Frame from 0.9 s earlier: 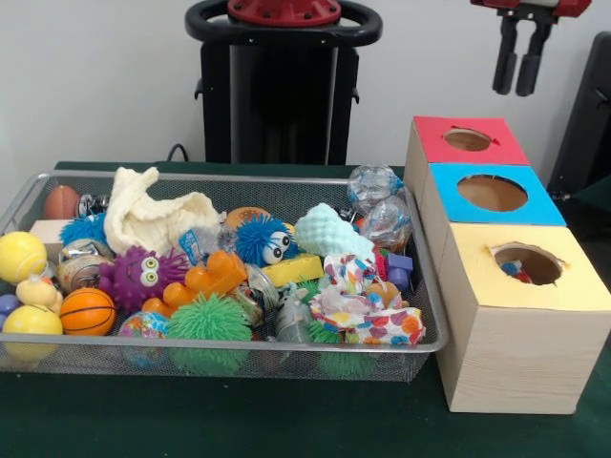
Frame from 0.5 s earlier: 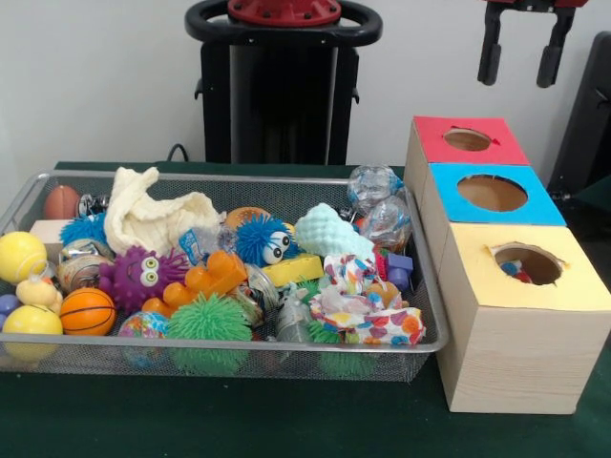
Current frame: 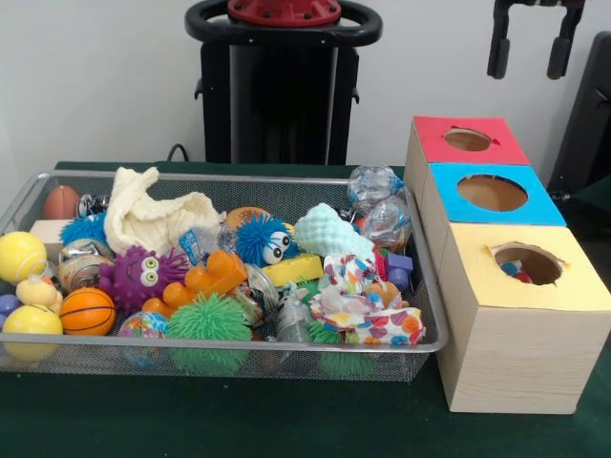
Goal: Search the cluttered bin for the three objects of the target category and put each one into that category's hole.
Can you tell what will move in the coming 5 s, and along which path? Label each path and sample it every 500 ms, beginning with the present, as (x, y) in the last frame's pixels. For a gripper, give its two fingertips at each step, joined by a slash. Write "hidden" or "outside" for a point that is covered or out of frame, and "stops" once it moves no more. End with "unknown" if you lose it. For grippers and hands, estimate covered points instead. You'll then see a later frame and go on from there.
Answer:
gripper: (540, 75)/(498, 75) (516, 108)/(474, 109) (479, 156)/(438, 157) (486, 166)/(445, 168) (501, 163)/(460, 166) (516, 158)/(476, 162) (526, 136)/(486, 139) (536, 137)/(496, 141) (542, 154)/(502, 159) (529, 174)/(488, 180) (523, 191)/(481, 197)

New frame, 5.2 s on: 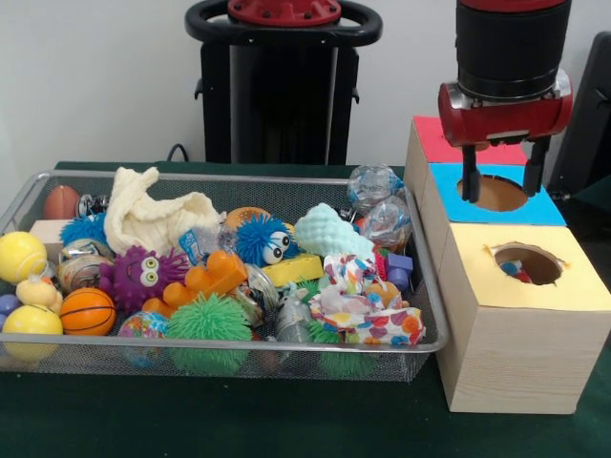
gripper: (517, 193)/(475, 199) (502, 169)/(458, 175) (493, 176)/(447, 182) (439, 215)/(396, 219) (384, 205)/(341, 208) (329, 181)/(284, 178) (315, 194)/(271, 191) (344, 254)/(305, 253) (369, 275)/(333, 275) (366, 276)/(330, 276) (339, 271)/(339, 271)

